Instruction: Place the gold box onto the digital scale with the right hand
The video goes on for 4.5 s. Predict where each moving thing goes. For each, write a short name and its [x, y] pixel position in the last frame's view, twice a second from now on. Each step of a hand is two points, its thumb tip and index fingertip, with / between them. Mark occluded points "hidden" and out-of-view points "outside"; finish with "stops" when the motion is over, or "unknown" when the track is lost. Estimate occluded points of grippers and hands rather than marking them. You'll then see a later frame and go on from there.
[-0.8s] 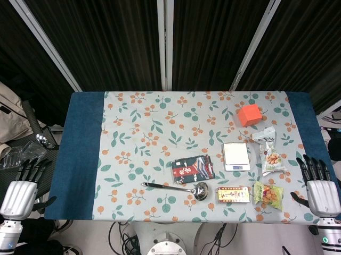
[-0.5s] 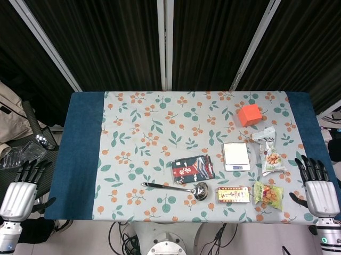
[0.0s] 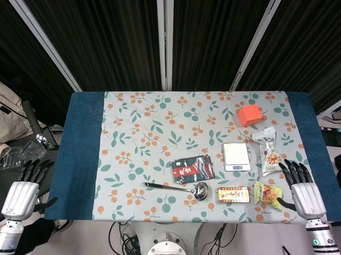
gold box: [233, 194] [233, 194] [233, 194] [233, 194] [233, 195] [236, 183] [241, 158] [238, 150] [238, 153] [240, 153]
right robot hand: [277, 198]/[279, 163] [252, 206]/[245, 173] [237, 205]/[226, 178] [232, 203]/[222, 181] [231, 203]/[222, 183] [234, 192]/[225, 171] [241, 166]/[232, 147] [239, 158]/[228, 140] [238, 161]/[227, 143] [241, 164]/[228, 137]

